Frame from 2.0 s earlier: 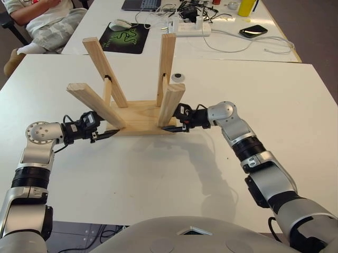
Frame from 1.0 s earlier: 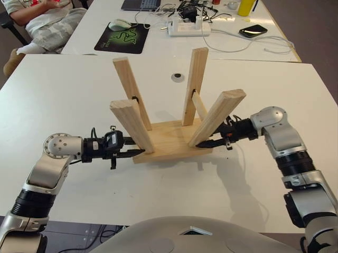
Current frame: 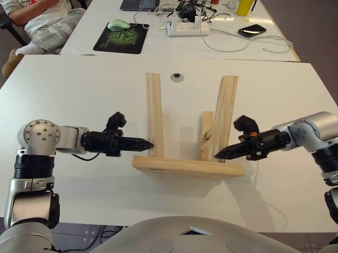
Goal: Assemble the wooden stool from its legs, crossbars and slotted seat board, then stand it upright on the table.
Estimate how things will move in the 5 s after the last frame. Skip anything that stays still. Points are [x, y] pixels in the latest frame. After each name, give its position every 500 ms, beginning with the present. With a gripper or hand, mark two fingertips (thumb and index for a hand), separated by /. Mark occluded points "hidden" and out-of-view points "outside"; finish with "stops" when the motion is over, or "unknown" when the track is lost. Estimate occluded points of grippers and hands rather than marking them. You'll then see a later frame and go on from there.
wooden stool: [188, 140] [190, 134] [192, 131] stops
left gripper: [154, 145]/[151, 147] [153, 134]/[150, 136] [135, 133]/[132, 135] [135, 145]/[133, 141] [141, 160]/[139, 149] [146, 168]/[145, 153] [150, 166]/[149, 152] [150, 163]/[149, 154] stops
right gripper: [214, 157]/[217, 154] [209, 148]/[211, 148] [220, 129]/[225, 132] [223, 139]/[227, 136] [222, 156]/[225, 145] [219, 166]/[222, 151] [215, 165]/[218, 151] [213, 164]/[216, 154] [214, 167]/[217, 151] [222, 167]/[223, 151] [220, 164]/[221, 155]

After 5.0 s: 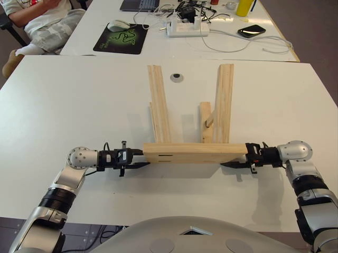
wooden stool: [192, 130] [189, 130] [191, 124] [190, 88] [185, 33] [193, 18] [210, 57] [225, 52] [196, 83] [195, 101] [190, 103]
left gripper: [151, 163]/[149, 154] [149, 164]/[147, 155] [144, 166]/[143, 154] [135, 129]/[135, 125] [124, 68]/[123, 76] [110, 21]/[114, 34] [131, 74]/[135, 84] [127, 17]/[141, 31] [136, 94]/[139, 107] [135, 120]/[134, 129] [82, 100]/[81, 111]
right gripper: [220, 164]/[221, 155] [220, 164]/[221, 155] [230, 161]/[234, 151] [242, 121]/[242, 116] [264, 40]/[256, 48] [272, 53]/[260, 60] [292, 98]/[277, 103] [316, 94]/[294, 102] [260, 101]/[252, 107] [242, 119]/[239, 123] [256, 103]/[253, 109]
person's hand: [54, 0]/[59, 1] [54, 0]/[59, 1] [54, 0]/[59, 1] [55, 0]/[60, 1] [57, 0]/[62, 1] [55, 0]/[60, 1] [54, 0]/[60, 1] [53, 0]/[58, 1] [55, 0]/[61, 1] [56, 0]/[63, 1] [58, 0]/[66, 1]

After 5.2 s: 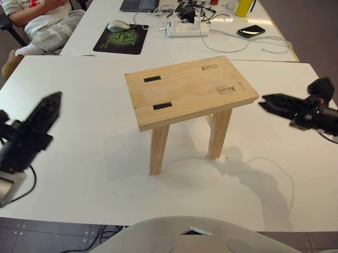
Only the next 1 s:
left gripper: [61, 92]/[60, 103] [77, 90]/[87, 96] [92, 88]/[113, 88]
right gripper: [262, 96]/[258, 103] [251, 95]/[260, 99] [241, 94]/[261, 95]
person's hand: [59, 0]/[68, 2] [80, 1]/[87, 1] [100, 1]/[107, 1]

